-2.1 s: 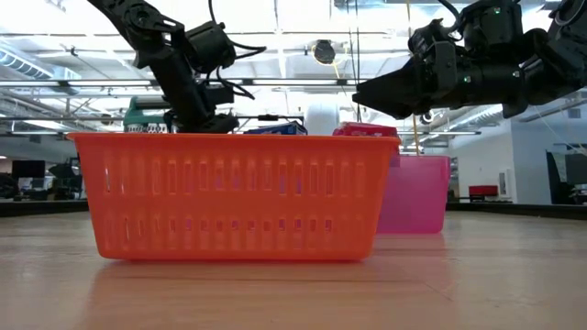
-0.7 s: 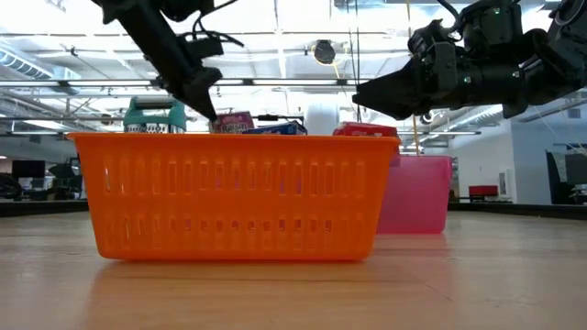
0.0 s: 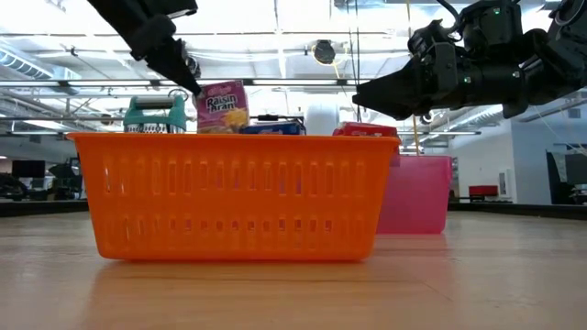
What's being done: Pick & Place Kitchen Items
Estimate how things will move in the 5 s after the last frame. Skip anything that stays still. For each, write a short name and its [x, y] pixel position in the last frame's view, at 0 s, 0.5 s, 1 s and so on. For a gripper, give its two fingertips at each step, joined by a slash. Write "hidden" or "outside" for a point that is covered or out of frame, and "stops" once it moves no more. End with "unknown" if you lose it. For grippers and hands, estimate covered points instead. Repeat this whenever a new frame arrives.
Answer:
purple Raisin Bran cereal box: [224, 117] [213, 124] [216, 117] [232, 120] [248, 117] [259, 135] [253, 150] [251, 157] stops
blue cereal box: [272, 158] [272, 158] [277, 158] [288, 158] [305, 156] [308, 154] stops
robot's left gripper: [202, 92]/[202, 92] [192, 97]/[192, 97] [197, 92]/[197, 92] [222, 91]/[222, 91] [236, 85]/[236, 85] [243, 101]/[243, 101] [239, 103]/[239, 104] [236, 99]/[238, 102] [228, 119]/[234, 125] [229, 127]/[238, 132] [244, 126]/[252, 130]

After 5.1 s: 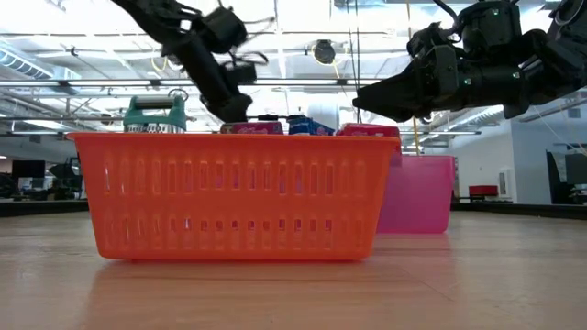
yellow Pops cereal box: hidden hidden hidden hidden hidden [241, 139] [263, 110] [291, 98] [307, 96] [313, 95] [326, 88]
robot's left gripper: [244, 133]/[252, 138] [244, 144]/[249, 150] [236, 159]/[239, 167] [236, 162]/[236, 163] [238, 154]/[238, 154] [243, 109]/[243, 109] [269, 79]/[269, 79] [288, 71]/[288, 71] [311, 68]/[311, 68] [315, 64]/[315, 64] [293, 62]/[296, 64]
robot's right gripper: [359, 92]/[354, 101] [359, 93]/[354, 102] [359, 93]/[354, 102] [359, 95]/[354, 104] [359, 95]/[354, 105] [358, 98]/[354, 107] [324, 80]/[329, 91] [317, 71]/[325, 81] [318, 82]/[328, 88] [322, 92]/[323, 93] [330, 86]/[330, 86]

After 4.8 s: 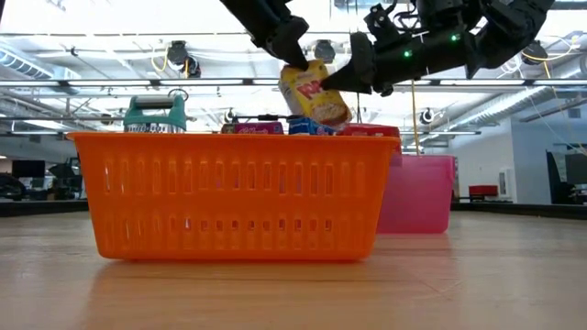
yellow Pops cereal box: [316, 95] [341, 77] [366, 59] [372, 65] [369, 85] [380, 110] [389, 127] [385, 183] stops
robot's left gripper: [306, 67]/[306, 67] [272, 53]/[275, 56] [252, 65]/[254, 66] [247, 82]/[248, 83] [246, 84]/[248, 86] [246, 85]/[248, 86] [248, 84]/[249, 85] [248, 85]/[250, 86] [249, 103]/[250, 104] [237, 139]/[244, 142] [237, 152]/[242, 157]
robot's right gripper: [324, 87]/[324, 87] [346, 74]/[346, 74] [376, 38]/[376, 38] [385, 30]/[385, 30] [379, 67]/[379, 67] [395, 100]/[395, 100] [393, 103]/[397, 105] [380, 101]/[389, 104] [382, 50]/[390, 52] [381, 33]/[389, 33] [369, 42]/[377, 42]

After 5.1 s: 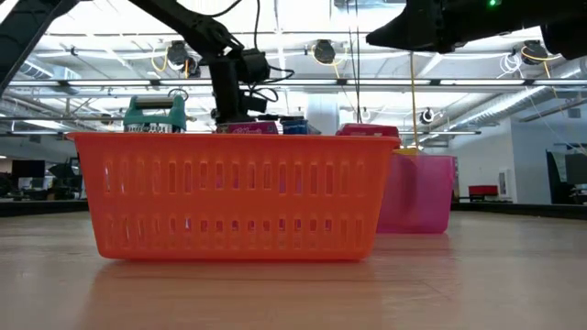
green Apple Jacks cereal box: hidden hidden hidden hidden hidden [225, 97] [227, 71] [238, 54] [257, 98] [264, 126] [264, 131]
robot's left gripper: [238, 153]/[243, 158] [236, 161]/[240, 165] [235, 165]/[239, 166] [236, 164]/[236, 165] [237, 120]/[237, 120] [229, 68]/[229, 68] [226, 36]/[226, 36] [237, 10]/[237, 9] [260, 61]/[260, 60] [268, 85]/[268, 80] [269, 87]/[268, 80]
robot's right gripper: [368, 41]/[376, 41] [368, 42]/[376, 42] [368, 43]/[376, 43] [368, 43]/[376, 43] [368, 43]/[376, 43] [367, 46]/[375, 46] [366, 52]/[373, 52] [366, 53]/[373, 52] [365, 57]/[373, 56] stops

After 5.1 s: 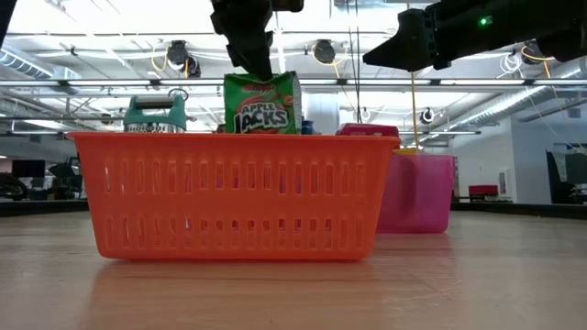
green Apple Jacks cereal box: [263, 131] [273, 138] [313, 165] stops
robot's left gripper: [269, 86]/[268, 79] [274, 82]/[272, 75] [280, 86]/[278, 72] [277, 83]/[272, 70] [279, 84]/[275, 73] [280, 84]/[276, 73] [281, 83]/[280, 71] [290, 78]/[291, 65] stops
robot's right gripper: [366, 60]/[373, 59] [365, 60]/[373, 59] [365, 60]/[373, 59] outside outside outside outside outside outside outside outside/[562, 65]

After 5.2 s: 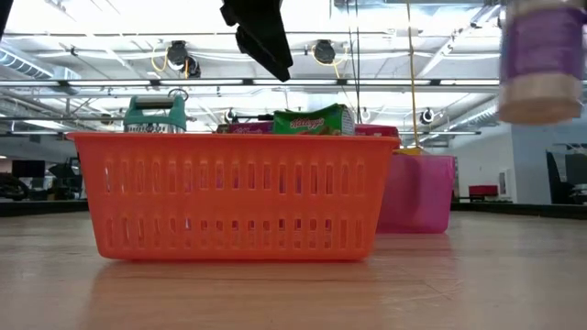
spice jar with purple label and black lid: [544, 39] [446, 30] [354, 68] [318, 97] [315, 117] [301, 154] [299, 159] stops
orange plastic basket: [235, 196] [235, 196] [235, 196] [239, 196] [241, 196] [258, 196] stops
robot's left gripper: [288, 79]/[289, 65] [272, 52]/[266, 33] [245, 16]/outside [241, 16]/outside [241, 16]/outside [241, 17]/outside [241, 17]/outside [241, 17]/outside [231, 49]/[222, 37] [225, 58]/[217, 47] [234, 53]/[226, 40]
robot's right gripper: outside/[514, 15] outside/[420, 3] outside/[332, 31] [306, 39]/[299, 68] [301, 61]/[294, 91] [302, 58]/[294, 93] outside outside outside outside outside

